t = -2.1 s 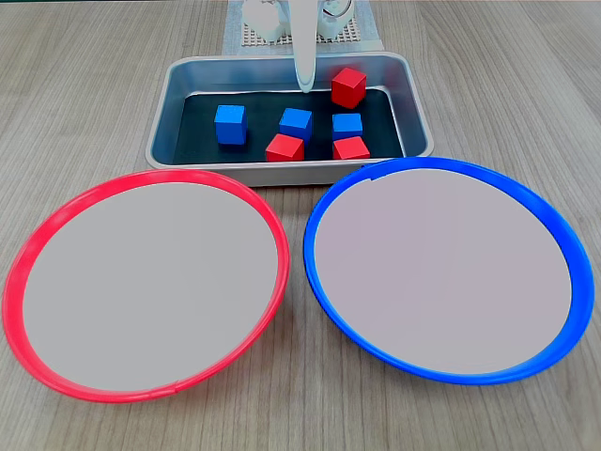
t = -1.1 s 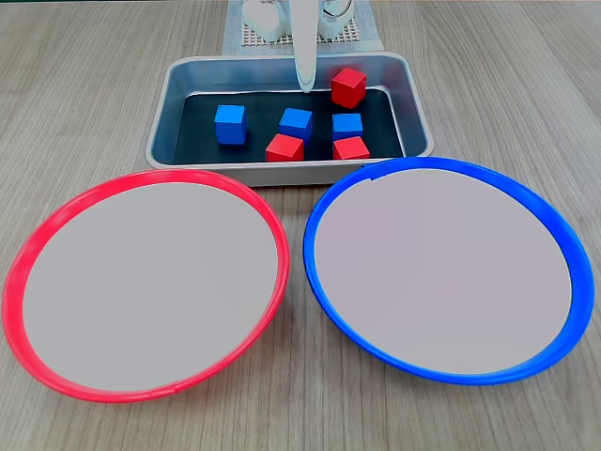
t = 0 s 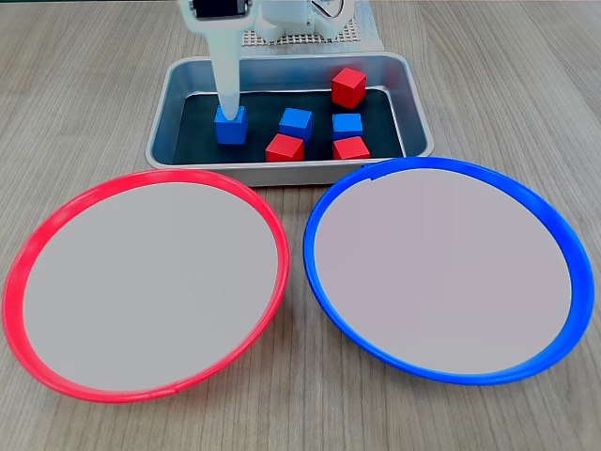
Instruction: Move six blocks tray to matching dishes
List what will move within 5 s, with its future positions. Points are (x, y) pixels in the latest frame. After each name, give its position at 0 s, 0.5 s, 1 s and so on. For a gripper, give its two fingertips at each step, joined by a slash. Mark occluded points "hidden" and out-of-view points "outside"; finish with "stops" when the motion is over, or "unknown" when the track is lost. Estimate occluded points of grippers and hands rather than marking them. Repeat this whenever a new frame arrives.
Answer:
blue cube: (231, 125) (241, 108) (404, 132) (453, 283) (455, 319) stops
blue cube: (296, 127) (296, 127) (296, 127) (296, 127) (296, 127) (292, 120) (310, 108) (445, 180) (453, 222) (461, 263) (464, 280)
red cube: (285, 152) (285, 152) (285, 152) (285, 152) (285, 152) (285, 152) (285, 152) (285, 152) (285, 152) (285, 152) (260, 142)
white robot gripper: (232, 100)/(230, 119) (238, 96)/(236, 119) (378, 130)/(407, 144) (374, 144)/(393, 151) (316, 127)/(347, 137) (266, 104)/(311, 116) (293, 101)/(331, 108) (409, 161)/(460, 171) (343, 151)/(391, 162) (277, 141)/(322, 154) (235, 128)/(271, 142)

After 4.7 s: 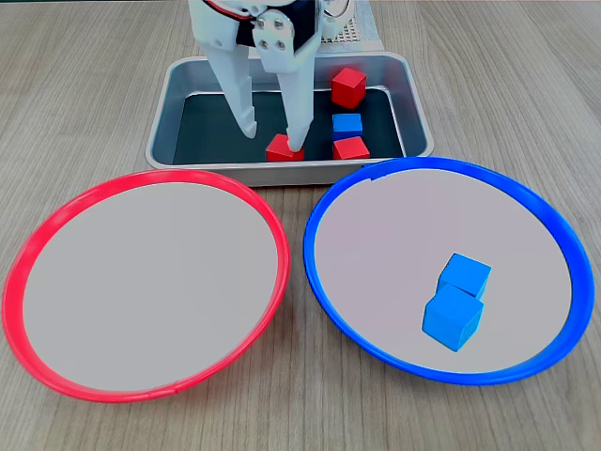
red cube: (285, 152) (244, 135) (207, 152) (187, 282) (183, 300) (183, 300) (183, 300) (183, 300) (185, 307) (187, 312) (187, 312)
red cube: (348, 87) (348, 87) (348, 87) (348, 87) (348, 87) (348, 87) (338, 90) (282, 84) (194, 185) (161, 265) (162, 268)
white robot gripper: (251, 137)/(295, 150) (225, 123)/(256, 136) (199, 130)/(214, 147) (182, 187)/(180, 206) (257, 82)/(276, 97) (308, 61)/(345, 81) (315, 81)/(352, 98) (271, 81)/(304, 98) (195, 155)/(205, 176) (208, 123)/(221, 131) (293, 99)/(349, 102)

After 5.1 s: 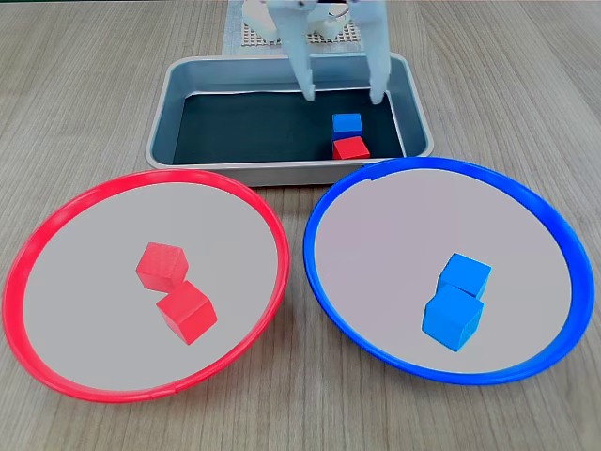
blue cube: (453, 318) (453, 318) (453, 318) (451, 318) (441, 323) stops
blue cube: (464, 280) (464, 280) (464, 280) (463, 282) (460, 290) stops
blue cube: (347, 131) (342, 132) (343, 80) (394, 85) (435, 207) (451, 256) stops
red cube: (351, 154) (351, 154) (351, 154) (351, 154) (351, 154) (351, 154) (351, 154) (334, 129) (306, 88) (158, 253) (141, 304)
white robot gripper: (311, 101)/(376, 103) (313, 131)/(362, 131) (319, 82)/(363, 82) (364, 76)/(411, 80) (383, 126)/(412, 125) (342, 127)/(384, 126) (315, 141)/(366, 136) (307, 132)/(353, 128) (286, 86)/(329, 90) (157, 188)/(180, 203) (187, 83)/(184, 84)

